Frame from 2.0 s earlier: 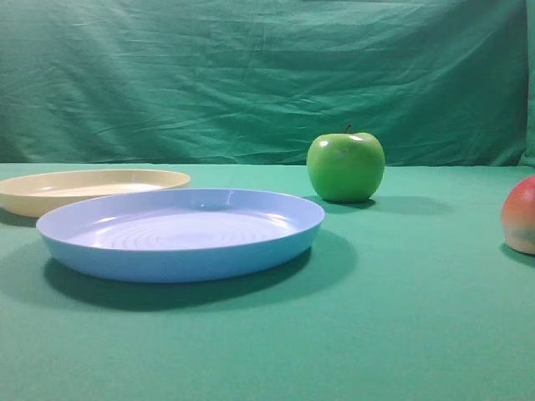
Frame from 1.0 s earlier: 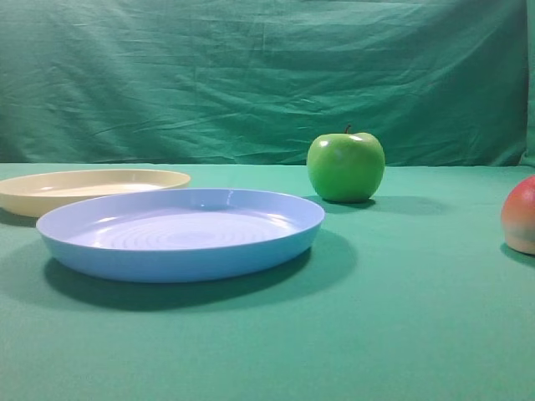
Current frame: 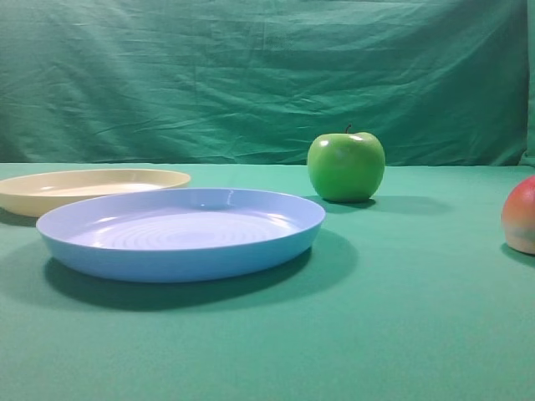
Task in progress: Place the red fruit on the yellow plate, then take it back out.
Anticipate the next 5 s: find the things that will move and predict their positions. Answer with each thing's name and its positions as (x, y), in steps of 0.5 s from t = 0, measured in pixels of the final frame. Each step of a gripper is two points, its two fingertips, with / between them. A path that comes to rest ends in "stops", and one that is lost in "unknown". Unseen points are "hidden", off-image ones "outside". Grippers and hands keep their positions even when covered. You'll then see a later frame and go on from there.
red fruit: (533, 215) (533, 215) (533, 215) (533, 215) (533, 215) (517, 186) (430, 40) (311, 50) (182, 108) (117, 159) (114, 166)
black robot gripper: outside outside outside outside (496, 219)/(533, 209) (474, 213)/(522, 198) (392, 56)/(458, 42) (274, 61)/(341, 47) (145, 116)/(208, 103) (77, 169)/(144, 155) outside

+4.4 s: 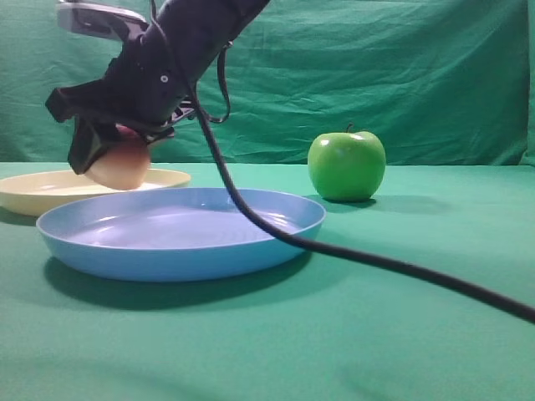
red fruit: (117, 158) (114, 165) (112, 172) stops

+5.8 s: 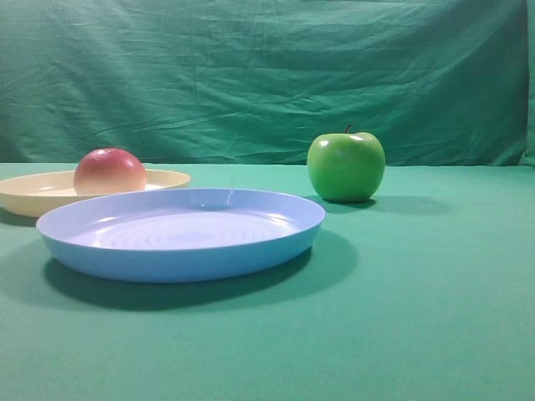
red fruit: (110, 175) (110, 175) (110, 175) (110, 175) (110, 175) (110, 175) (110, 175) (113, 175) (122, 161) (131, 137) hidden
black robot gripper: outside outside outside outside outside (143, 82)/(178, 86) (77, 121)/(162, 129) (76, 167)/(158, 168) (90, 173)/(154, 168) (111, 155)/(155, 140) outside

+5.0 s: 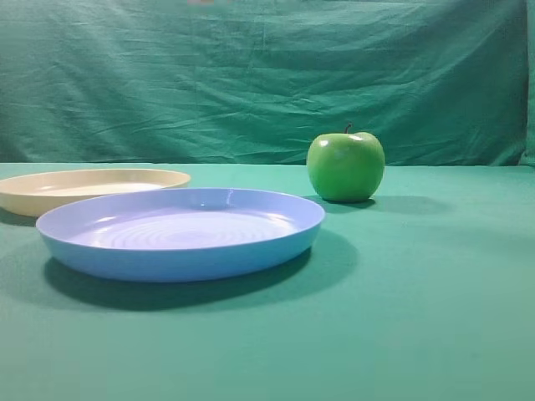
black robot gripper: outside outside outside (525, 155)/(533, 154) (510, 194)/(533, 192) outside outside outside outside outside outside

